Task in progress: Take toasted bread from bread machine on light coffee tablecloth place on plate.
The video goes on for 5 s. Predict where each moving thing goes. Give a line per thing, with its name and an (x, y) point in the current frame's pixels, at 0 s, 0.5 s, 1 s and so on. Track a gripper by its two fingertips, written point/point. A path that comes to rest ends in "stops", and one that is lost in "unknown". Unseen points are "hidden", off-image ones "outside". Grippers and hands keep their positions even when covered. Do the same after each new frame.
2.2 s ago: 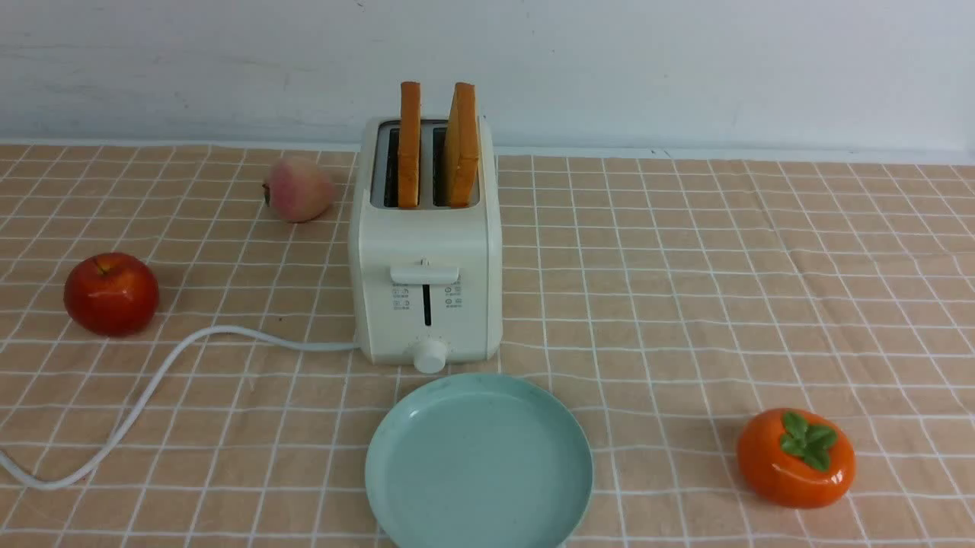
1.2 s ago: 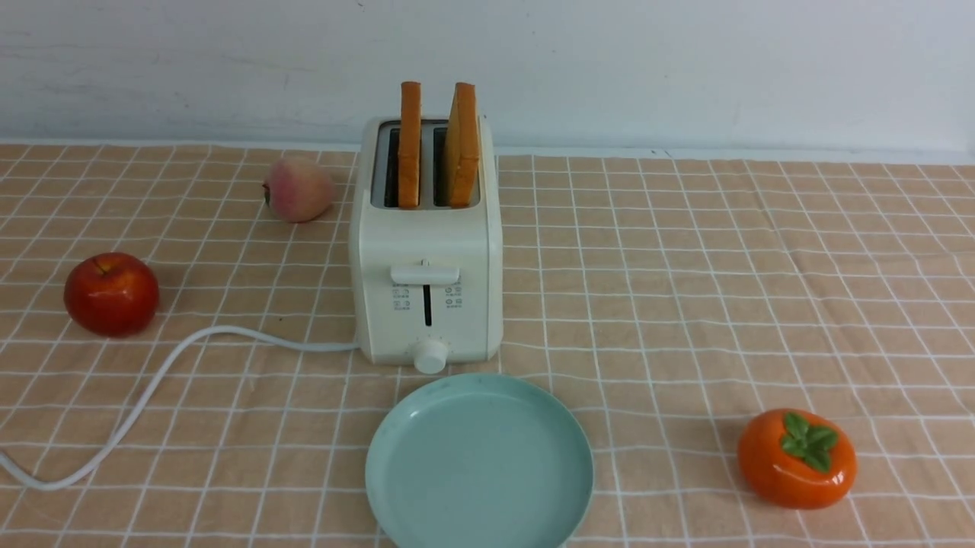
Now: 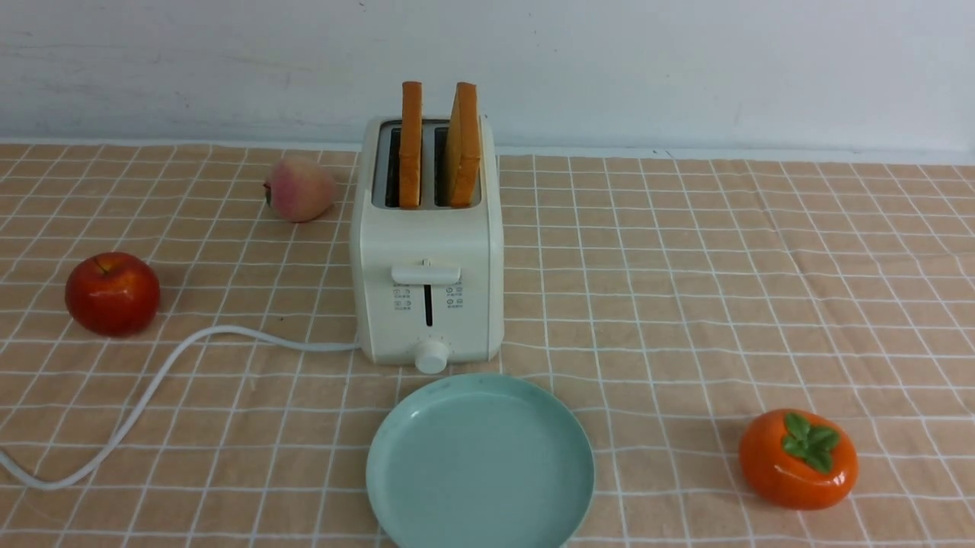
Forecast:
toasted bread slice: (463, 149) (463, 149) (463, 149) (463, 149) (463, 149) (527, 116) (591, 84) (573, 182) (471, 428) (500, 467) (500, 467)
robot's left gripper: outside outside outside outside/(11, 229) outside/(27, 230) outside/(30, 230) outside/(31, 232) outside/(31, 239) outside/(37, 240) outside/(37, 240) (101, 184)/(140, 166)
robot's right gripper: outside outside (758, 221)/(784, 233) (499, 101)/(525, 102) (457, 108)/(498, 115) (441, 169)/(474, 172) outside (561, 265)/(576, 266) (484, 416)/(499, 418) (543, 436)/(601, 410) (660, 318)/(715, 304)

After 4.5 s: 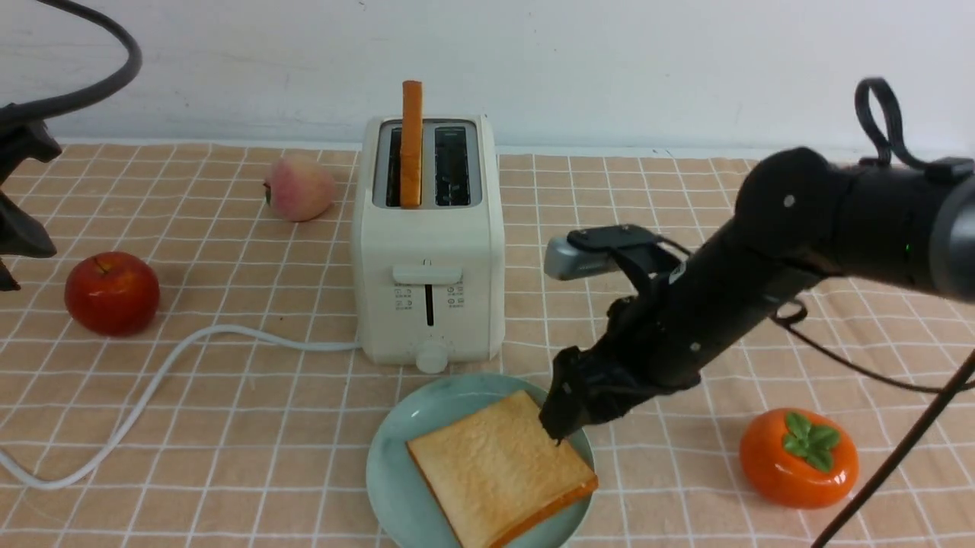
toasted bread slice: (410, 148) (410, 148) (410, 148) (382, 112) (311, 22) (369, 188) (494, 433) (478, 450) (462, 458) stops
robot's left gripper: outside/(37, 240) (101, 184)/(140, 166) (350, 101)/(393, 95) (393, 159)/(435, 156) outside (400, 247)/(416, 247) (482, 428)/(494, 428) (410, 355)/(482, 369) (93, 366)/(127, 358) outside outside
robot's right gripper: (543, 436)/(601, 410) (660, 318)/(715, 304) (665, 336)/(720, 323) (670, 346)/(725, 332) (672, 348)/(726, 334) (670, 345)/(724, 331) (670, 345)/(724, 331) (671, 346)/(725, 331) (789, 258)/(804, 256) outside outside

